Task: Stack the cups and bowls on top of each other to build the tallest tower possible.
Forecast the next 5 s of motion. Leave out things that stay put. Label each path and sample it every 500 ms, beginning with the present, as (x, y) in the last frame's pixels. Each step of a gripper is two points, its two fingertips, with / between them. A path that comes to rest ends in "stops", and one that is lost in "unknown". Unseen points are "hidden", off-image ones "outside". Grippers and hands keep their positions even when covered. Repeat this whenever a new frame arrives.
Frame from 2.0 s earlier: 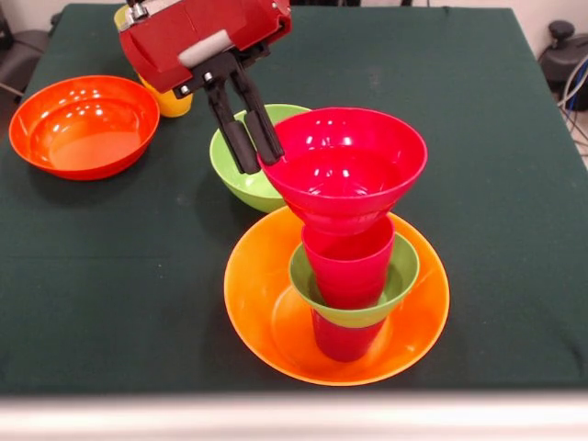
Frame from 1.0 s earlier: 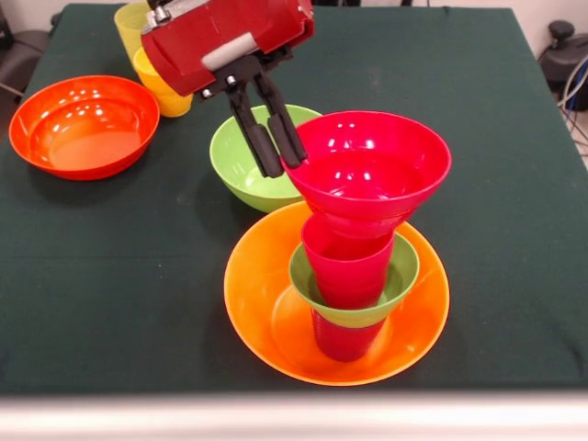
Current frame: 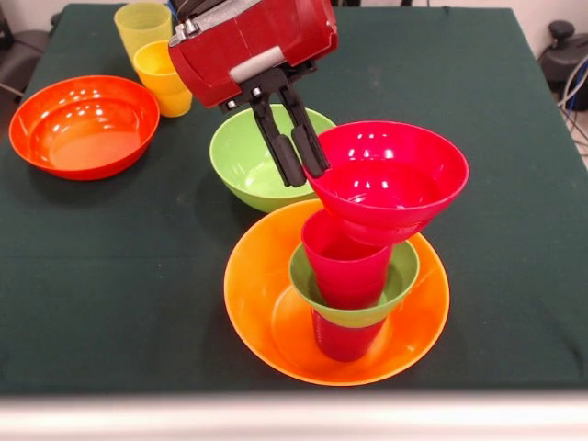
red bowl: (386, 180) (379, 186) (376, 188) (374, 190) (359, 193) (338, 202) (276, 192) (187, 189) (165, 200) stops
red cup: (348, 257) (348, 257) (348, 257) (348, 257) (348, 257) (347, 259) (312, 238) (280, 215) stops
small green bowl: (354, 277) (354, 277) (354, 277) (354, 277) (354, 277) (354, 277) (328, 257) (302, 236) stops
purple ribbed cup: (347, 321) (347, 321) (347, 321) (347, 321) (347, 321) (347, 321) (336, 306) (325, 292) stops
gripper: (314, 171)/(314, 171) (309, 178)/(309, 178) (306, 179)/(306, 179) (304, 182)/(304, 182) (289, 185)/(289, 185) (271, 185)/(271, 185) (296, 175)/(246, 196) (296, 175)/(245, 196) (296, 176)/(245, 197) (325, 194)/(274, 214) (369, 241)/(355, 245)

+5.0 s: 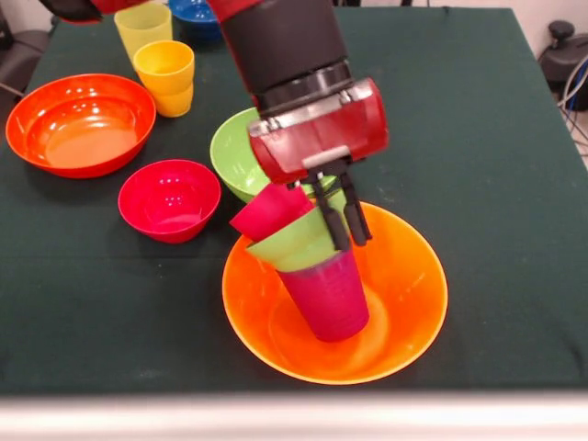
red cup: (280, 216) (280, 216) (301, 220) (334, 227) stops
small green bowl: (304, 236) (304, 236) (313, 242) (328, 251) stops
purple ribbed cup: (327, 292) (327, 292) (328, 302) (330, 319) stops
gripper: (369, 241)/(355, 245) (371, 259)/(371, 259) (337, 275)/(337, 275) (268, 248)/(268, 248) (224, 175)/(224, 175) (245, 130)/(245, 130) (269, 121)/(269, 121) (246, 120)/(246, 120) (223, 111)/(201, 107) (181, 124)/(142, 116) (191, 128)/(152, 121)

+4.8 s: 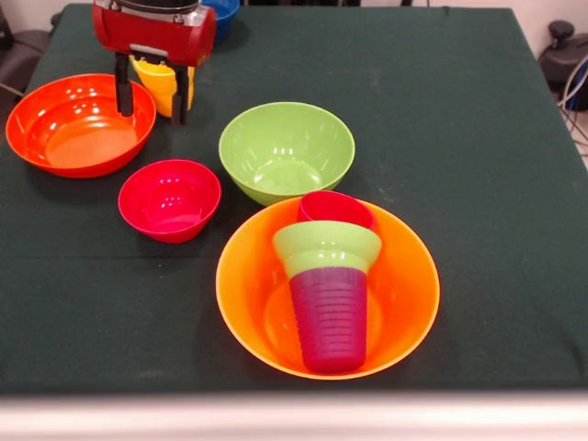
red cup: (334, 227) (334, 227) (334, 227) (342, 247) (329, 261) (322, 268) stops
small green bowl: (328, 251) (328, 251) (328, 251) (331, 266) (320, 288) (315, 297) stops
purple ribbed cup: (330, 319) (330, 319) (330, 319) (307, 325) (303, 351) (302, 362) stops
large orange bowl: (328, 287) (328, 287) (328, 287) (314, 302) (308, 321) (305, 329) stops
large green bowl: (287, 155) (287, 155) (287, 155) (275, 153) stops
gripper: (176, 124)/(137, 116) (225, 139)/(186, 134) (293, 175)/(255, 172) (346, 221)/(308, 218) (318, 261)/(281, 257) (275, 265)/(238, 258) (264, 246)/(227, 238) (259, 213)/(218, 205) (263, 189)/(221, 181) (283, 170)/(244, 163) (262, 131)/(227, 125)

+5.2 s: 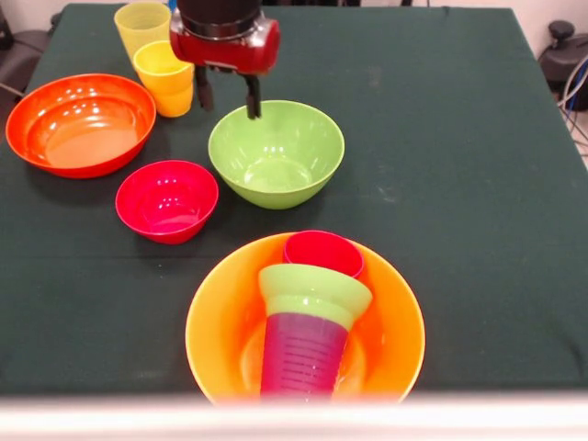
large green bowl: (277, 154) (277, 154) (277, 154) (273, 152) (282, 137) (282, 133) (290, 111) (320, 87) (376, 126) (405, 175) (372, 212)
gripper: (249, 112)/(215, 106) (246, 108)/(214, 102) (256, 123)/(225, 118) (262, 119)/(230, 114) (237, 113)/(235, 112) (234, 113)/(232, 112) (232, 69)/(232, 69) (258, 50)/(258, 50) (312, 112)/(312, 112) (361, 184)/(361, 184) (274, 184)/(274, 184)

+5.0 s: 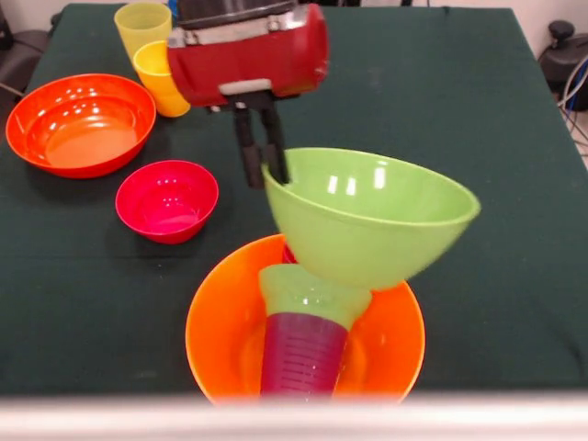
red bowl: (167, 201) (160, 198) (126, 185) (126, 189) (127, 194) stops
large green bowl: (368, 216) (272, 193) (247, 190) stops
gripper: (290, 189)/(290, 189) (194, 156)/(187, 157) (218, 155)/(168, 159) (246, 152)/(194, 159) (265, 155)/(214, 161) (287, 130)/(246, 132) (254, 131)/(216, 132) (227, 144)/(226, 144) (235, 150)/(235, 150) (243, 149)/(234, 149) (259, 147)/(223, 149)

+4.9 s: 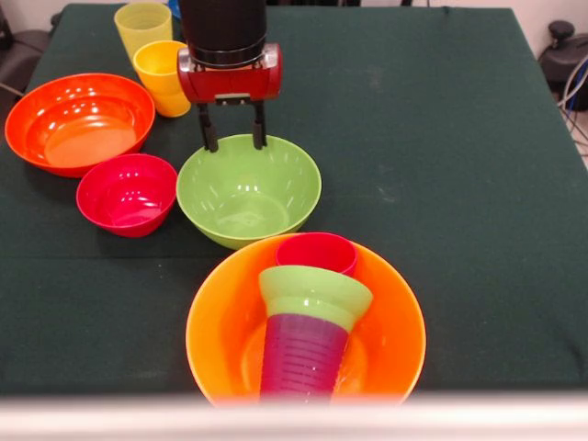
large green bowl: (249, 191) (248, 191) (243, 188) (242, 184) (242, 184) (242, 184) (240, 181) (235, 168) (239, 154) (246, 142) (245, 157)
gripper: (259, 147)/(224, 149) (259, 152)/(224, 152) (244, 158)/(210, 154) (232, 150)/(197, 145) (226, 127)/(191, 121) (230, 131)/(196, 125) (226, 136)/(195, 130) (219, 140)/(189, 132) (199, 140)/(197, 139) (194, 142)/(194, 142) (195, 132)/(195, 132)

